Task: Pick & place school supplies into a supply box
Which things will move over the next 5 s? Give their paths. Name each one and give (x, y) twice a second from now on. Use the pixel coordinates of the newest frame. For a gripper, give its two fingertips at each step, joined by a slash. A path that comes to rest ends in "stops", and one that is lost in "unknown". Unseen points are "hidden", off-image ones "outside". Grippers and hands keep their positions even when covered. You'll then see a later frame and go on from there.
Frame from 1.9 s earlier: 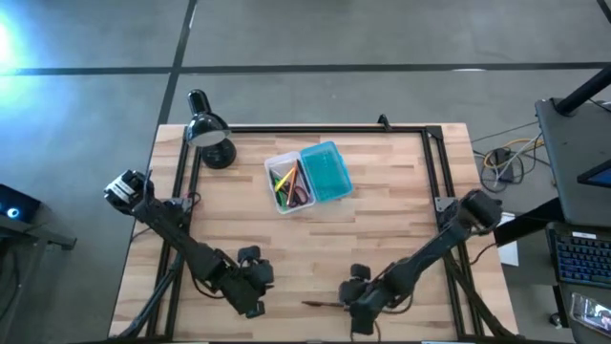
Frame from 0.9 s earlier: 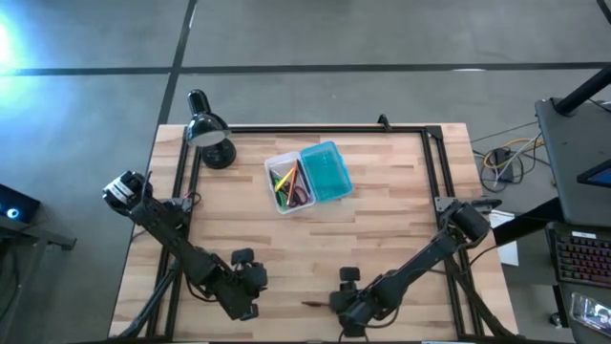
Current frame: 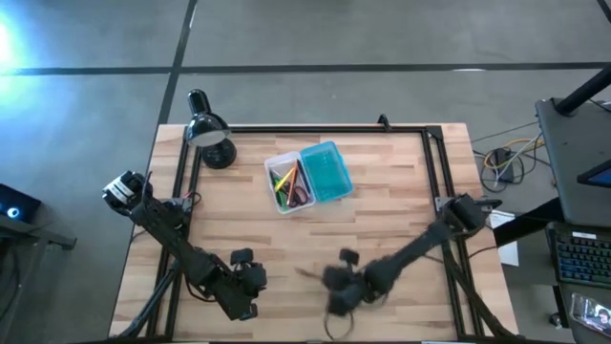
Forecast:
dark pen: (315, 277) (300, 221) (300, 201) (300, 182) stops
robot's left gripper: (265, 286)/(266, 289) (266, 284)/(267, 287) (269, 279)/(269, 282) (271, 275)/(272, 278) (285, 261)/(286, 264) (299, 197)/(300, 198) (255, 147)/(256, 147) (252, 149)/(252, 149) (256, 165)/(256, 165) (249, 175)/(249, 176) (237, 181)/(237, 182)
robot's right gripper: (330, 283)/(330, 282) (307, 227)/(308, 226) (304, 196)/(305, 195) (298, 192)/(302, 189) (310, 184)/(315, 176) (360, 183)/(363, 174) (387, 164)/(392, 157) (384, 177)/(388, 172) (394, 187)/(392, 180) (400, 197)/(395, 190) (396, 199)/(392, 192)

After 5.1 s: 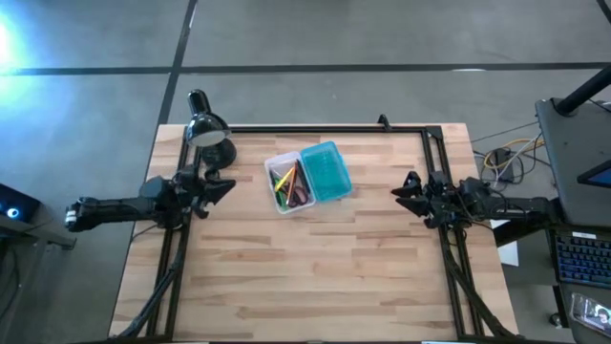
robot's left gripper: (237, 182)/(237, 183) (240, 191)/(240, 192) (241, 192)/(241, 193) (241, 192)/(241, 193) (241, 192)/(241, 193) (241, 192)/(241, 193) (241, 191)/(241, 192) (219, 155)/(218, 156) (211, 146)/(210, 146) (249, 182)/(249, 181) (253, 203)/(256, 204)
robot's right gripper: (395, 199)/(392, 192) (395, 202)/(391, 196) (395, 202)/(391, 196) (394, 202)/(391, 196) (394, 202)/(390, 196) (394, 202)/(390, 196) (408, 158)/(405, 158) (398, 165)/(395, 166) (370, 190)/(377, 189) (353, 177)/(362, 176) (339, 185)/(349, 183)

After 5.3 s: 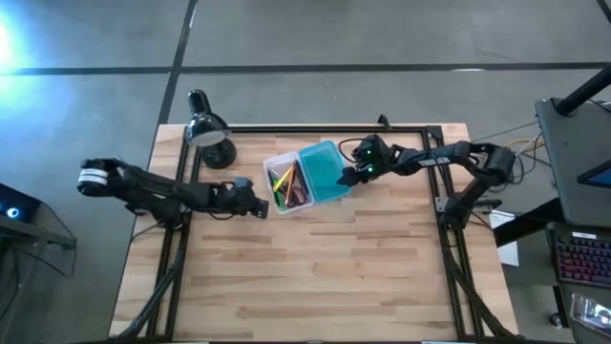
robot's left gripper: (262, 204)/(265, 204) (268, 189)/(272, 191) (264, 196)/(268, 198) (263, 198)/(267, 200) (271, 198)/(274, 200) (281, 192)/(284, 194) (268, 190)/(272, 192) (276, 182)/(279, 182) (274, 189)/(277, 188) (281, 183)/(283, 185) (262, 198)/(262, 202)
robot's right gripper: (337, 183)/(345, 181) (337, 178)/(344, 176) (337, 176)/(344, 174) (331, 182)/(338, 182) (325, 170)/(330, 170) (303, 191)/(307, 188) (293, 184)/(298, 180) (293, 194)/(299, 191) (295, 192)/(301, 189) (319, 154)/(321, 146) (406, 186)/(402, 172)

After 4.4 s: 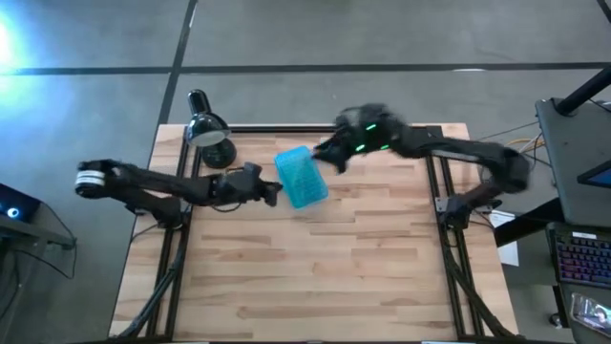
robot's left gripper: (278, 183)/(281, 184) (264, 199)/(264, 203) (251, 193)/(250, 197) (249, 202)/(248, 205) (244, 203)/(243, 205) stops
robot's right gripper: (308, 160)/(311, 153) (400, 181)/(397, 168) (411, 195)/(405, 183) (391, 208)/(388, 196) (392, 206)/(388, 194) (387, 204)/(385, 193) stops

